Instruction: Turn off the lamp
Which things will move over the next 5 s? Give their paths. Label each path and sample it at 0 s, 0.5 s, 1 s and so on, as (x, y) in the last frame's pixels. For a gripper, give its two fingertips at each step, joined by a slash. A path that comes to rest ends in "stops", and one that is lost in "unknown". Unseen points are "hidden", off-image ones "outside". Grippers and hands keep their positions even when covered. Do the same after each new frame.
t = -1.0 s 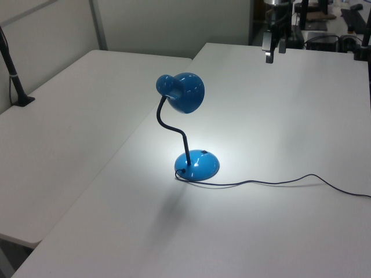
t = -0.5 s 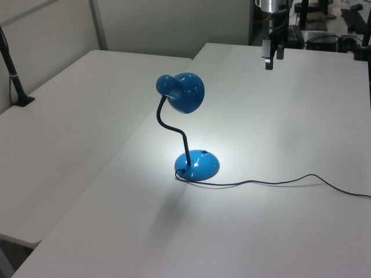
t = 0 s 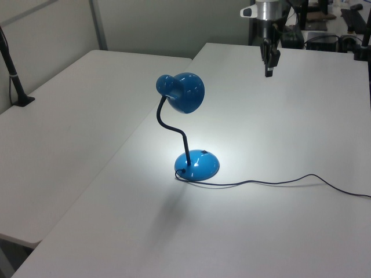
gripper: (269, 75)/(270, 77) (245, 107)/(245, 107) (230, 126)/(230, 126) (213, 141)/(214, 141) (206, 143)/(206, 143) (205, 146)/(205, 146) (204, 149)/(205, 149) (205, 151)/(205, 151) (205, 151)/(205, 151) (210, 151)/(210, 151) (222, 148)/(222, 149)

